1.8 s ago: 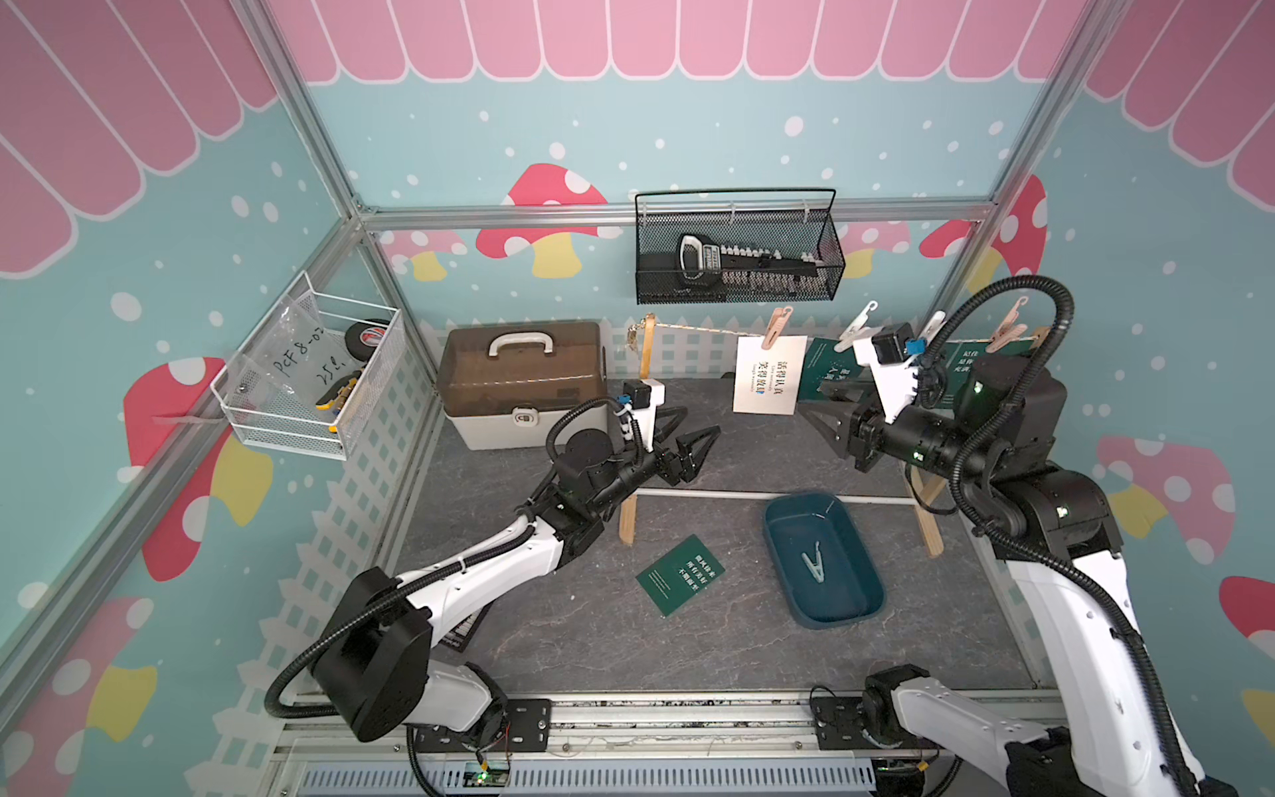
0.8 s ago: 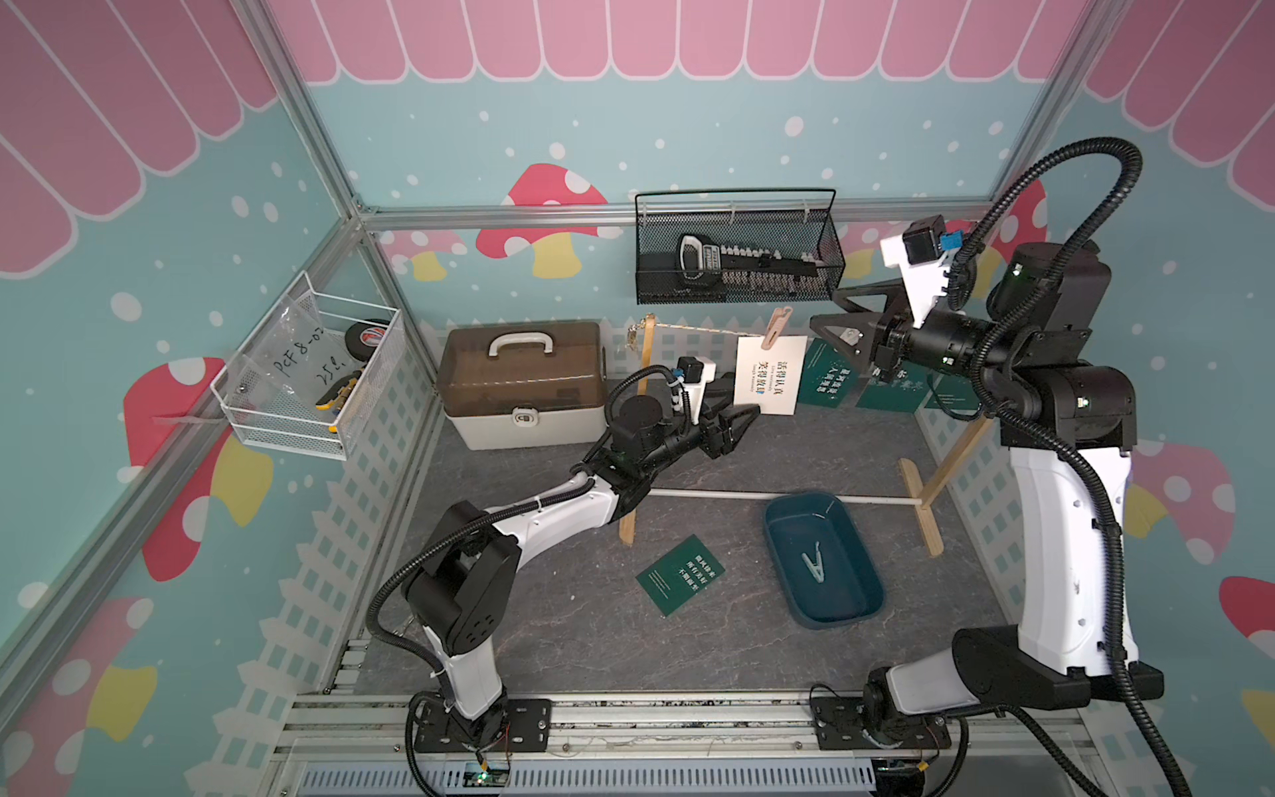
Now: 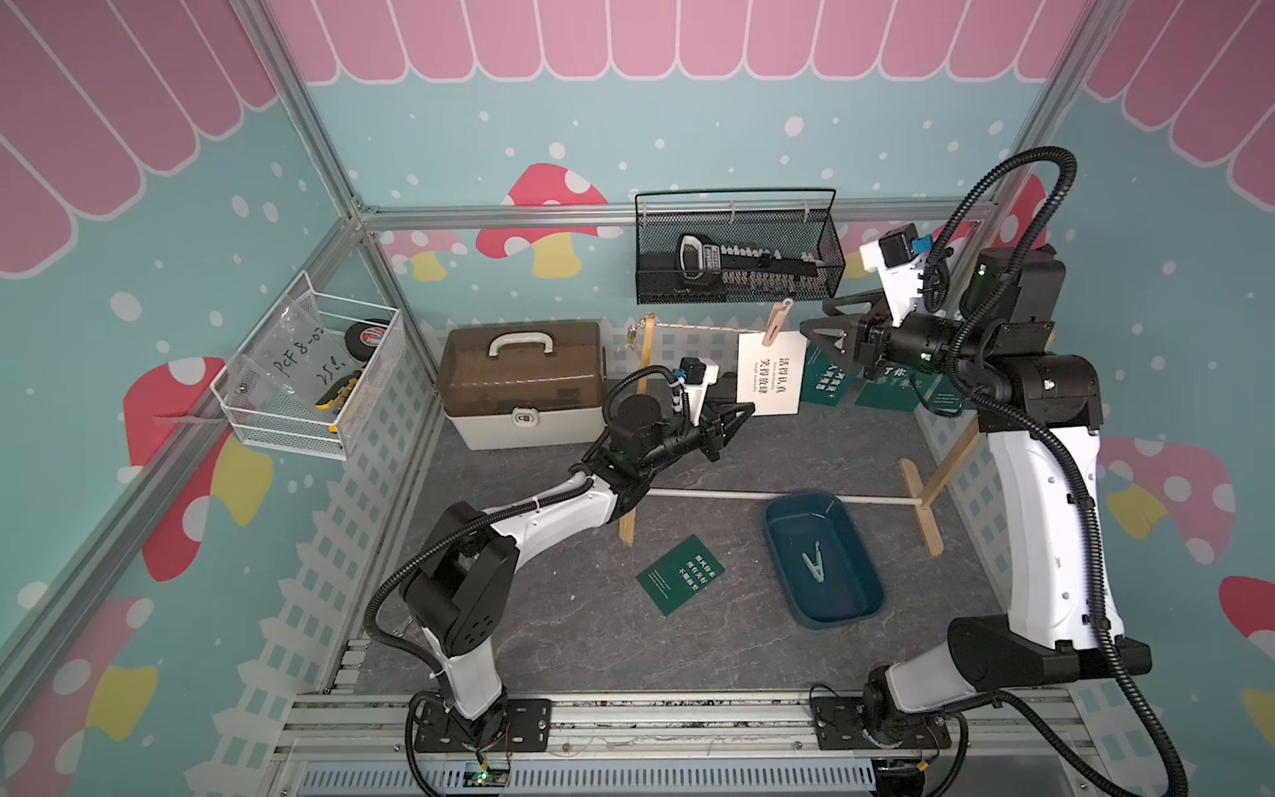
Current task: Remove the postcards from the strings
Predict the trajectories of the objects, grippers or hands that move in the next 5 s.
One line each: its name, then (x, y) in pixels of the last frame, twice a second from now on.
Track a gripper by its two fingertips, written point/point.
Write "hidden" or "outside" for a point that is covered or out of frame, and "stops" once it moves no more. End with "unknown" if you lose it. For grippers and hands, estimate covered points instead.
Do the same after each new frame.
robot's right gripper: (803, 326)/(824, 308) (800, 316)/(823, 296) (783, 305)/(804, 287) (779, 308)/(799, 289) (767, 310)/(787, 289) (771, 307)/(794, 290) (760, 312)/(782, 297) (748, 315)/(767, 301) (749, 311)/(763, 296) (751, 305)/(759, 296) (755, 301)/(759, 296)

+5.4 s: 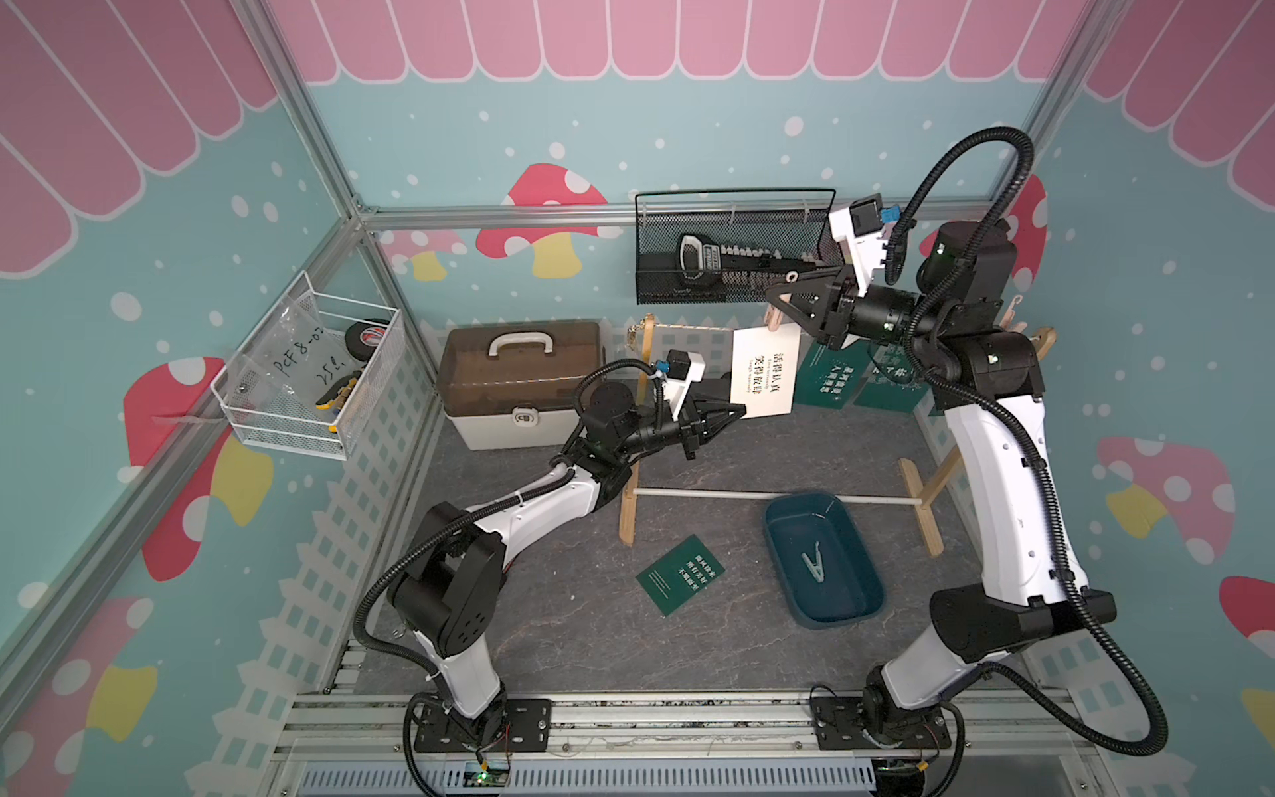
white postcard: (765, 371) (743, 415) (720, 460) (709, 483) (706, 506) (702, 541) (694, 559) (689, 574) stops
pink clothespin: (781, 301) (787, 385) (793, 469) (802, 519) (808, 543) stops
robot's left gripper: (744, 409)/(745, 409) (730, 448)/(730, 449) (699, 499)/(699, 499) (689, 518)/(689, 518) (692, 533)/(692, 533) (685, 567)/(686, 567) (675, 585)/(676, 585) (658, 599)/(678, 598) (634, 549)/(664, 554) (702, 446)/(728, 466) (787, 409)/(815, 442)
robot's right gripper: (768, 292)/(772, 287) (798, 311)/(802, 306) (806, 446)/(809, 442) (784, 526)/(786, 526) (806, 533)/(808, 533) (810, 534)/(817, 535) (810, 532)/(819, 533) (816, 501)/(825, 502) (830, 473)/(839, 473) (864, 398)/(876, 395) (904, 331)/(921, 328)

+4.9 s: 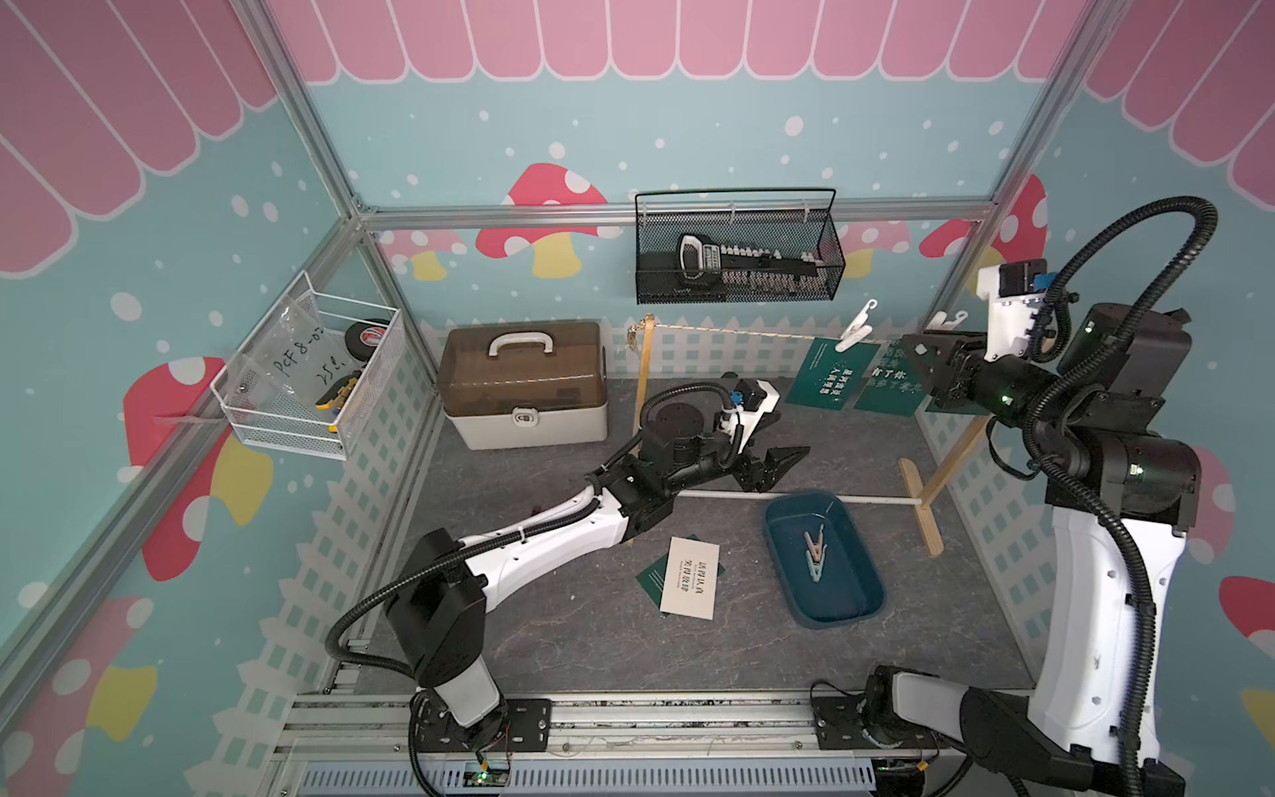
robot's left gripper: (780, 416)/(807, 449) (788, 383)/(812, 410) (797, 389)/(811, 408) (807, 399)/(810, 405) (813, 406)/(813, 407) stops
robot's right gripper: (903, 339)/(920, 337) (895, 332)/(909, 326) (886, 342)/(900, 335) (873, 341)/(889, 329) (870, 338)/(886, 324) (868, 327)/(884, 314) (852, 323)/(868, 311) (841, 313)/(859, 301) (836, 310)/(856, 299) (829, 314)/(846, 300) (834, 296)/(855, 286)

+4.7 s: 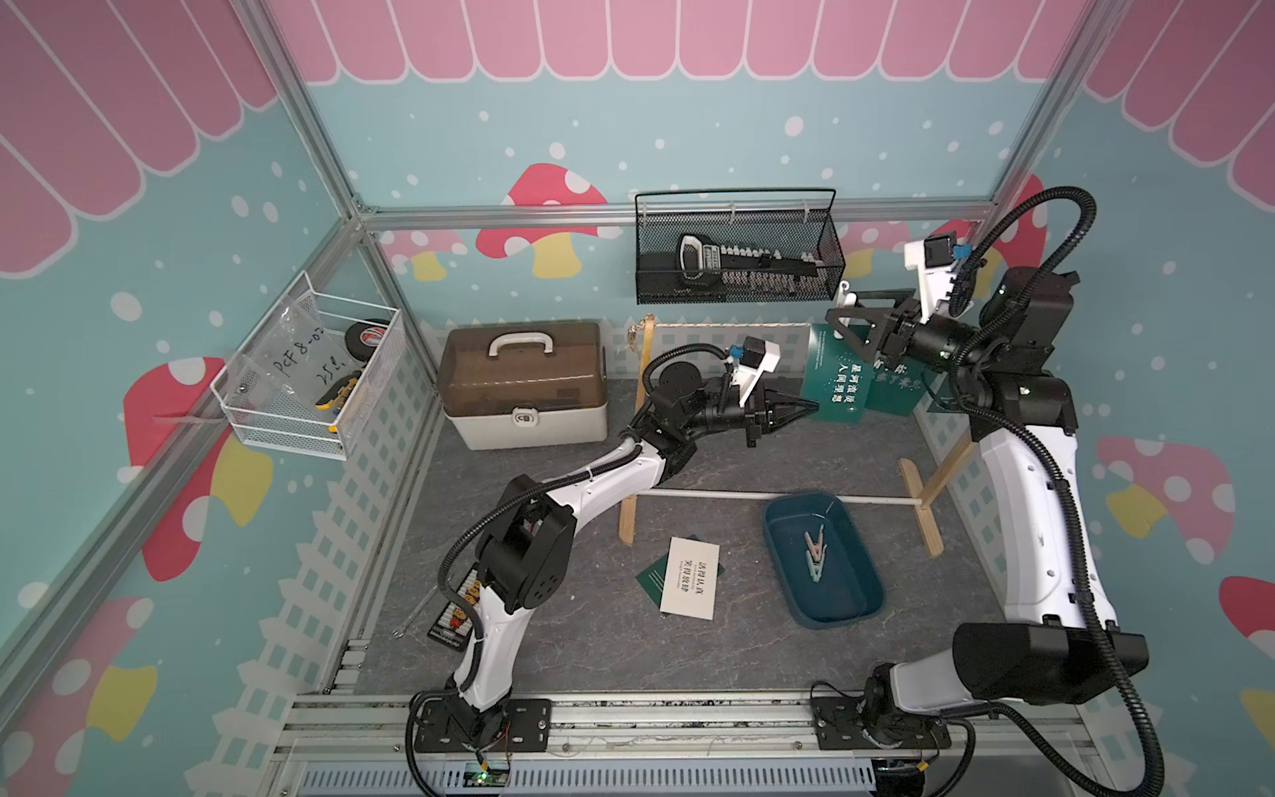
white clothespin: (843, 309) (845, 314) (847, 318) (847, 319) (847, 322) (847, 326) (847, 327) (844, 324) (840, 320) (844, 327) (848, 335)
robot's right gripper: (829, 313)/(848, 299) (833, 298)/(853, 289) (826, 305)/(843, 295) (824, 314)/(836, 300) (831, 323)/(841, 310) (834, 325)/(841, 314) (835, 326)/(840, 317) (831, 329)/(839, 309) (825, 324)/(831, 304) (824, 326)/(829, 307) (829, 337)/(833, 320)

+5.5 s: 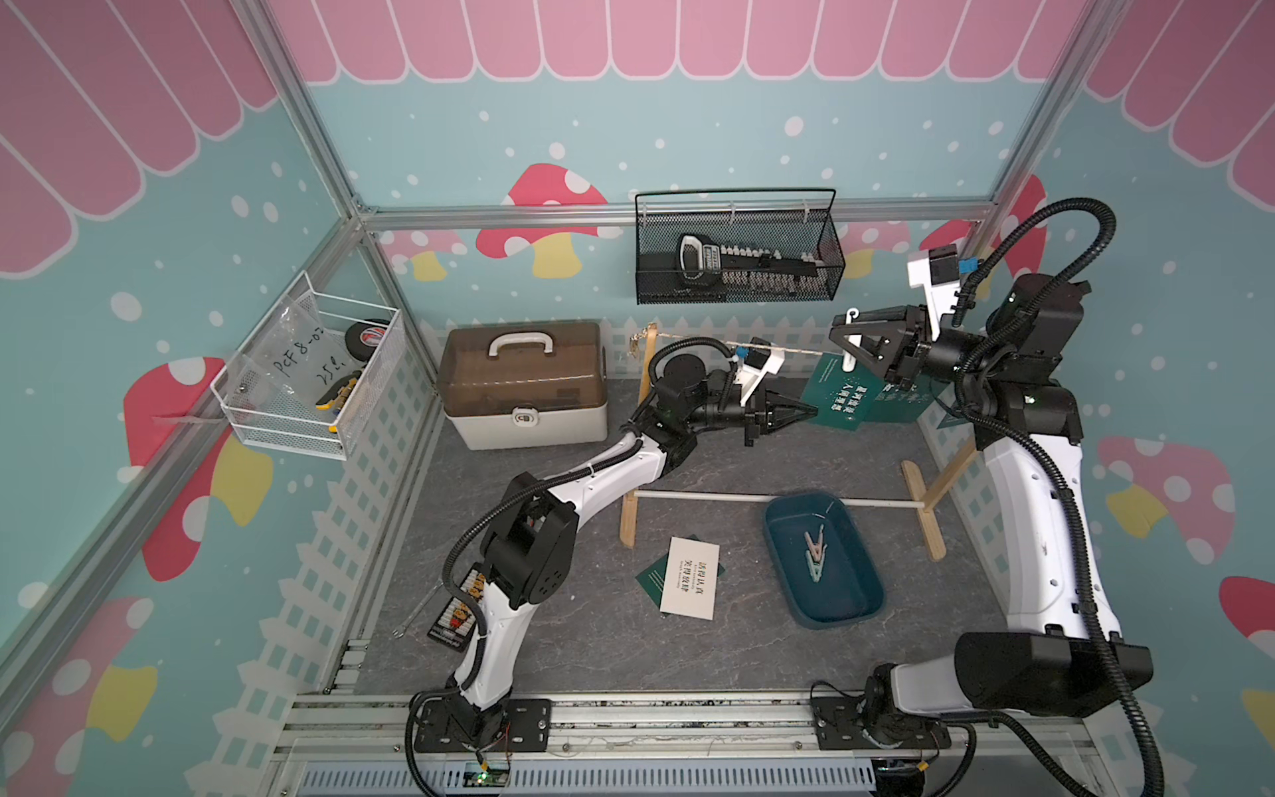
green postcard with vertical text: (843, 391) (841, 393) (828, 418) (803, 443) (754, 488) (712, 532) (697, 563) (690, 573) (696, 580) stops
white clothespin: (851, 339) (854, 333) (873, 312) (893, 319) (877, 440) (843, 532) (828, 559) (825, 558) (823, 556) (821, 557) (800, 555)
robot's left gripper: (816, 410)/(816, 411) (816, 410)/(816, 411) (799, 448)/(799, 448) (784, 460)/(784, 461) (738, 502)/(738, 503) (693, 558)/(693, 559) (682, 587)/(682, 587) (668, 591)/(680, 591) (649, 589)/(685, 593) (654, 568)/(688, 574) (635, 524)/(675, 536)
robot's right gripper: (832, 332)/(834, 324) (834, 326)/(837, 319) (851, 299)/(857, 294) (884, 277)/(892, 272) (872, 417)/(878, 411) (824, 518)/(829, 518) (819, 543)/(825, 547) (818, 540)/(825, 545) (815, 538)/(821, 542) stops

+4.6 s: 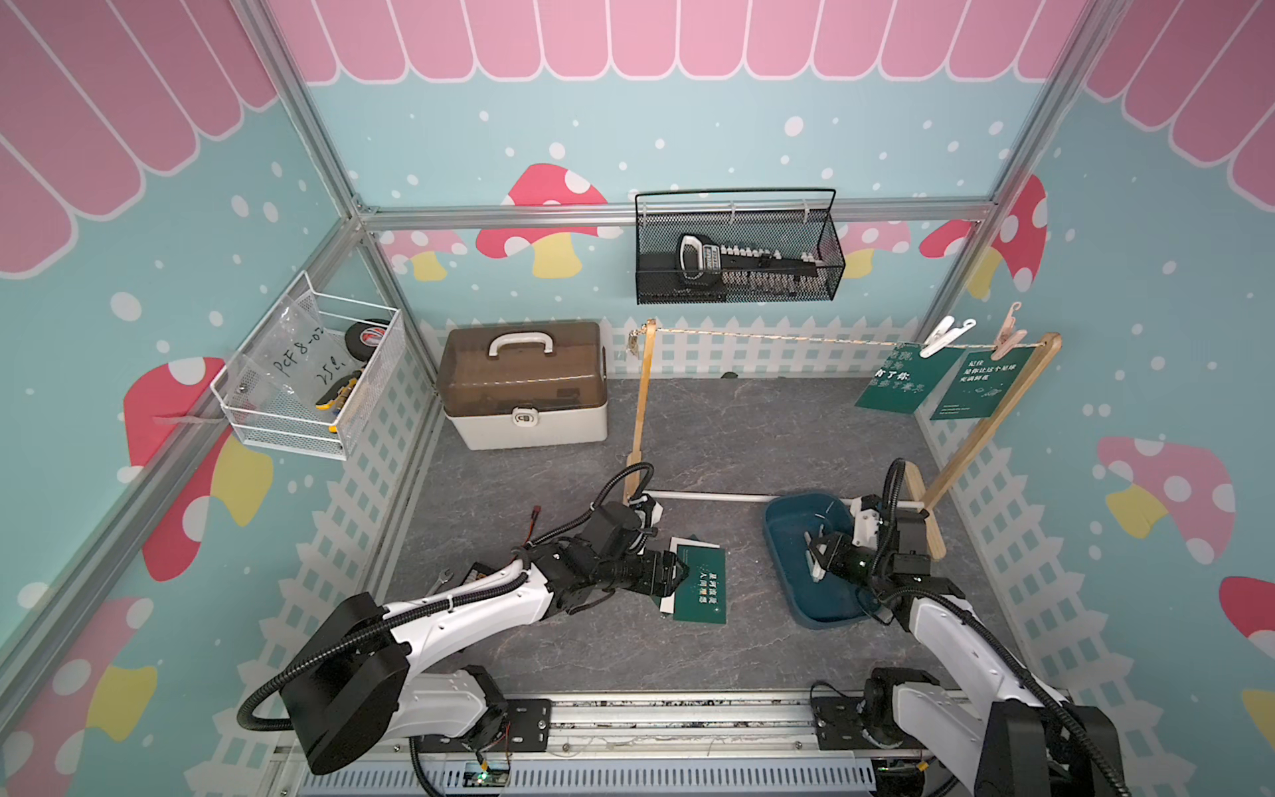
white clothespin: (821, 558) (794, 554) stops
wooden rack with string: (827, 434) (827, 434) (826, 434) (809, 430) (754, 430) (732, 430) stops
green postcard with large text: (910, 379) (910, 379) (909, 378) (891, 376) (833, 372) (810, 371) stops
green postcard with small text: (984, 383) (984, 383) (983, 382) (964, 380) (905, 376) (883, 375) stops
white clothespin: (946, 337) (946, 337) (945, 337) (924, 334) (861, 329) (836, 327) (826, 328) stops
pink clothespin: (1008, 331) (1008, 331) (1007, 331) (988, 328) (923, 323) (898, 323) stops
robot's left gripper: (653, 564)/(687, 572) (624, 494)/(668, 507) (625, 403)/(677, 411) (578, 392)/(629, 389) (524, 398)/(576, 389) (505, 400)/(557, 391) (513, 396)/(567, 388) (625, 417)/(675, 435) (723, 386)/(755, 417) (760, 380)/(779, 404) (774, 388)/(782, 400)
robot's right gripper: (811, 543)/(820, 548) (805, 540)/(824, 550) (811, 518)/(829, 526) (804, 512)/(820, 517) (794, 507)/(810, 511) (813, 481)/(833, 479) (856, 446)/(885, 437) (861, 371)/(889, 355) (855, 338)/(875, 316) stops

